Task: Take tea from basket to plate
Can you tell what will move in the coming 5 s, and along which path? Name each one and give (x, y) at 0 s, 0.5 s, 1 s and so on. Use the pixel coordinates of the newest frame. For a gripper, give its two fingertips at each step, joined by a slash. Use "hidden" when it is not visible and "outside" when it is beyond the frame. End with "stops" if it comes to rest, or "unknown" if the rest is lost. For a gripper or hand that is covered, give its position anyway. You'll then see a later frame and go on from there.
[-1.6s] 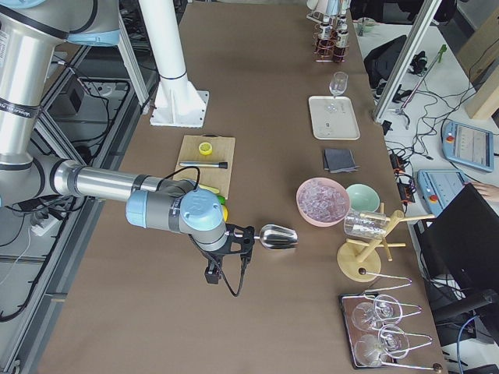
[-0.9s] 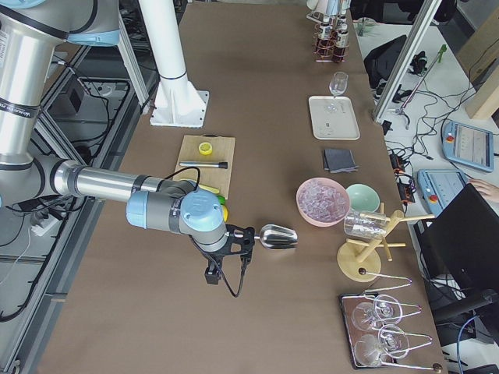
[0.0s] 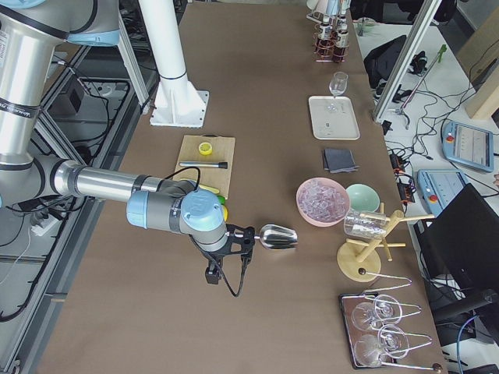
copper wire basket: (331, 37) (331, 37) (331, 37) (331, 37) (331, 37) (331, 37) (331, 37) (331, 37) (332, 34) (333, 28) (334, 23)
tea bottle with white cap: (341, 42) (341, 42) (341, 42) (341, 42) (341, 42) (341, 42) (341, 42) (341, 42) (341, 39) (343, 34) (344, 29)
tea bottle with white cap: (324, 37) (324, 37) (324, 37) (324, 37) (324, 37) (324, 37) (324, 37) (324, 37) (324, 34) (325, 28) (327, 22)
tea bottle with white cap: (340, 33) (340, 33) (340, 33) (340, 33) (340, 33) (340, 33) (340, 33) (340, 33) (341, 30) (342, 24) (344, 19)
robot's left gripper: outside outside outside outside outside/(329, 3) outside/(329, 1) outside/(329, 0) (344, 1)/(330, 2) (340, 5)/(336, 6) outside outside
robot's right gripper: (224, 247)/(219, 276) (226, 243)/(221, 272) (228, 239)/(223, 268) (231, 229)/(227, 258) (241, 224)/(240, 252) (245, 223)/(246, 250) (246, 222)/(247, 249) (244, 223)/(248, 249) (252, 219)/(257, 244) (264, 209)/(269, 233) (267, 203)/(271, 225)

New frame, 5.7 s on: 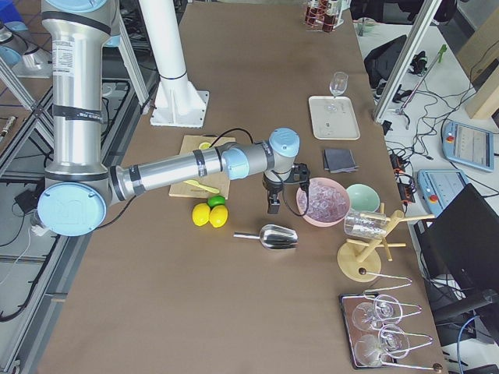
copper wire basket: (322, 9) (308, 18) (293, 26) (279, 35) (274, 51) (270, 64) (267, 76) (263, 88) (263, 92) stops
tea bottle with white cap: (331, 12) (316, 22) (302, 31) (288, 41) (284, 57) (281, 71) (278, 86) (275, 99) (274, 102) stops
tea bottle with white cap: (312, 7) (298, 15) (284, 23) (270, 32) (265, 48) (262, 62) (258, 76) (255, 88) (255, 91) stops
tea bottle with white cap: (327, 4) (314, 10) (302, 17) (290, 24) (285, 43) (281, 57) (277, 70) (274, 83) stops
robot's left gripper: outside outside outside outside (280, 16)/(275, 16) (282, 38)/(277, 38) (279, 50)/(274, 50) (273, 56)/(268, 56) (270, 62)/(265, 61) stops
robot's right gripper: (268, 191)/(270, 213) (274, 177)/(276, 198) (275, 171)/(277, 191) (274, 164)/(275, 183) (275, 160)/(276, 178) (274, 159)/(275, 178) (273, 159)/(274, 177) (272, 159)/(272, 178) (271, 160)/(271, 179) (272, 154)/(271, 172) (278, 118)/(271, 135)

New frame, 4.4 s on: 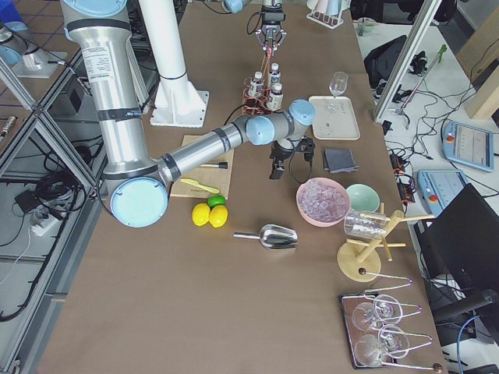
tea bottle with white cap: (273, 104) (273, 104) (273, 104) (273, 104) (273, 104) (274, 104) (275, 103) (276, 103) (280, 94) (285, 84) (299, 88)
robot's right gripper: (271, 158)/(271, 176) (278, 127)/(272, 144) (278, 93)/(269, 107) (283, 81)/(273, 94) (279, 79)/(270, 91) (276, 82)/(269, 91) (274, 84)/(269, 91) (276, 86)/(272, 90) (284, 75)/(280, 80) (291, 60)/(286, 65) (312, 57)/(307, 62)

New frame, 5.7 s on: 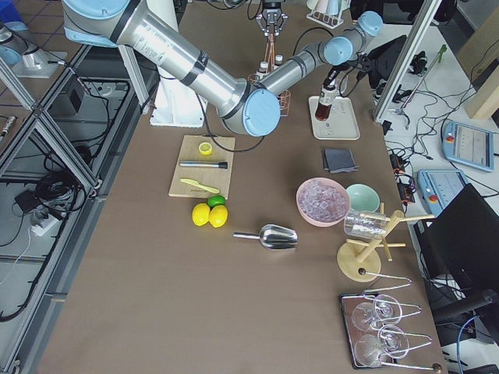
copper wire basket: (269, 84) (279, 62) (289, 41) (301, 32) (313, 23) (324, 22) (335, 25) (338, 28) (340, 31) (338, 33) (336, 34)
tea bottle with white cap: (326, 101) (329, 107) (332, 112) stops
tea bottle with white cap: (261, 83) (274, 62) (286, 42) (296, 33) (307, 23) hidden hidden hidden (333, 34) stops
tea bottle with white cap: (277, 76) (287, 55) (297, 35) (308, 26) (319, 16) (330, 17) (341, 20) (344, 23) (346, 25) (346, 27) (344, 29)
robot's left gripper: (272, 48)/(267, 48) (284, 27)/(279, 27) (297, 4)/(292, 4) outside outside outside outside outside outside stops
robot's right gripper: (328, 80)/(324, 85) (333, 89)/(331, 94) (332, 92)/(331, 97) (332, 92)/(331, 97) (332, 88)/(331, 97) (326, 76)/(324, 88) (303, 82)/(303, 96) (274, 124)/(278, 141) (260, 179)/(268, 199) (248, 235)/(254, 260) (236, 261)/(238, 289)

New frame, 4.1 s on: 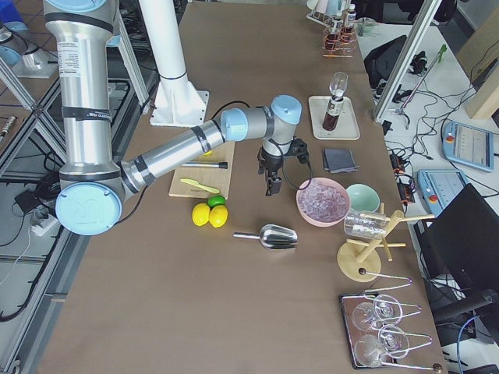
robot's left gripper: outside outside outside outside/(343, 0) outside/(342, 0) outside/(337, 1) outside/(335, 0) outside outside outside outside/(299, 1)
robot's right gripper: (258, 193)/(266, 214) (244, 247)/(249, 273) (238, 258)/(241, 286) (245, 234)/(245, 261) (248, 234)/(249, 260) (247, 238)/(247, 264) stops

